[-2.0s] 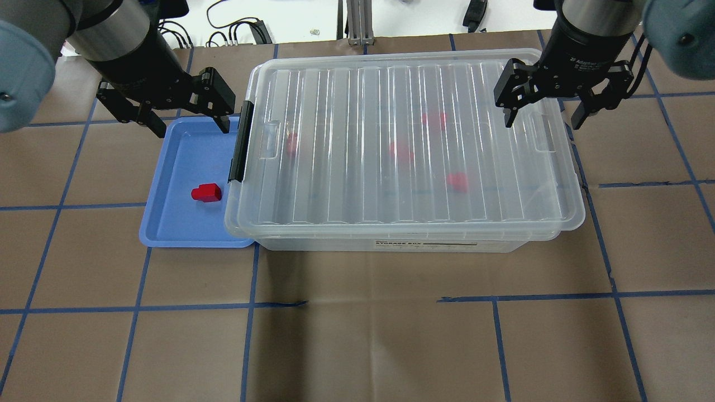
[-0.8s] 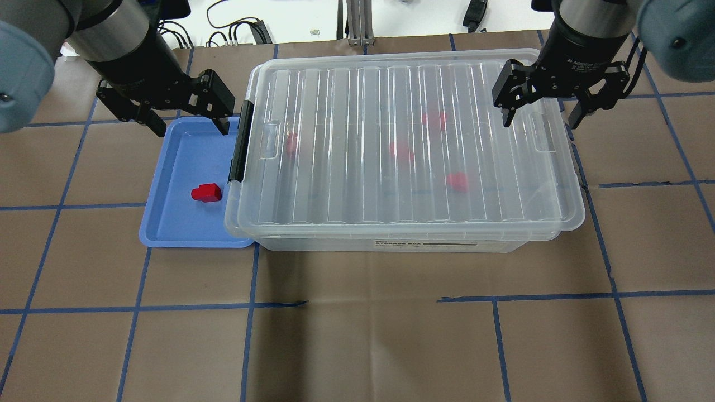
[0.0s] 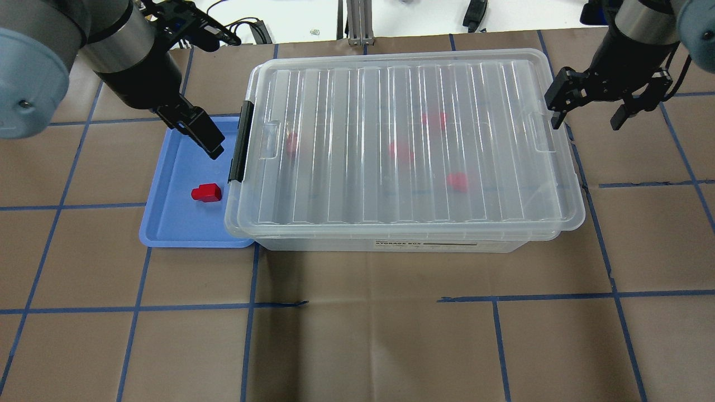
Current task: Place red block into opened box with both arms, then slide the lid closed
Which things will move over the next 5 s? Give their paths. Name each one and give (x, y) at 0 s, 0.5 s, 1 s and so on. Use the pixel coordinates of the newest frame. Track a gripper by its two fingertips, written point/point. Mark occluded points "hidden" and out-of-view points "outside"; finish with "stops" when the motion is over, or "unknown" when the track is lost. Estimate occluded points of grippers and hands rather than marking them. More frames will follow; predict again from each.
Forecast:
red block: (207, 193) (207, 193) (207, 193) (207, 193) (207, 193) (207, 193) (207, 193) (207, 193) (203, 186) (193, 162) (214, 147)
clear ribbed plastic lid: (407, 140) (407, 140) (407, 140) (416, 139) (436, 137) (457, 137) (476, 138) (492, 139) (513, 140) (518, 140) (518, 140)
robot's left gripper: (177, 126)/(215, 153) (168, 116)/(182, 157) (151, 116)/(145, 161) (152, 127)/(143, 171) (169, 136)/(158, 175) (181, 144)/(172, 178) (200, 165)/(193, 198) (211, 182)/(205, 211) (209, 184)/(207, 196) (191, 157)/(189, 170) (217, 141)/(215, 156)
robot's right gripper: (555, 125)/(610, 126) (560, 147)/(611, 148) (557, 162)/(606, 163) (569, 162)/(618, 162) (588, 162)/(635, 159) (612, 161)/(660, 157) (633, 160)/(683, 155) (652, 163)/(702, 157) (679, 166)/outside (692, 158)/outside (685, 126)/outside

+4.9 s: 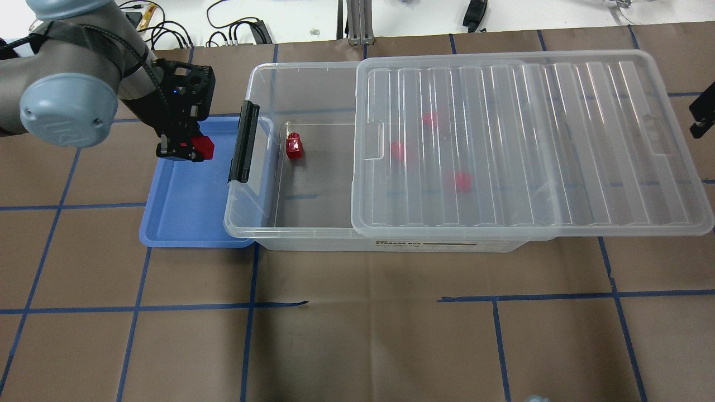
red block: (198, 148) (268, 144) (295, 168) (304, 182) stops
robot's left gripper: (203, 144)/(200, 159) (270, 141)/(270, 156) (297, 164)/(297, 178) (305, 177)/(305, 190) (307, 177)/(307, 193) (300, 146)/(300, 182) (276, 123)/(283, 163) (246, 114)/(278, 147) (204, 121)/(254, 136) (169, 136)/(225, 138) (164, 142)/(221, 141)
robot's right gripper: (695, 134)/outside (615, 101)/(678, 102) (531, 100)/(591, 105) (513, 108)/(573, 111) (511, 109)/(571, 112) (510, 109)/(571, 112) (529, 110)/(590, 111) (618, 105)/(681, 107) (710, 130)/outside outside (707, 160)/outside

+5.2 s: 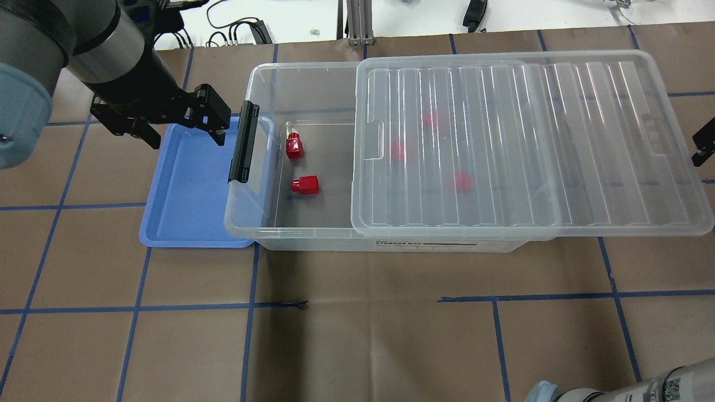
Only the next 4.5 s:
clear ribbed plastic lid: (518, 140) (502, 141) (475, 140) (450, 140) (430, 141) (418, 141) (406, 141) stops
robot's right gripper: (698, 162)/outside (674, 167)/outside (649, 162)/(699, 164) (621, 157)/(671, 157) (595, 160)/(643, 161) (577, 162)/(625, 164) (579, 153)/(628, 155) (576, 113)/(632, 116) (511, 99)/(571, 103) (506, 109)/(568, 112)

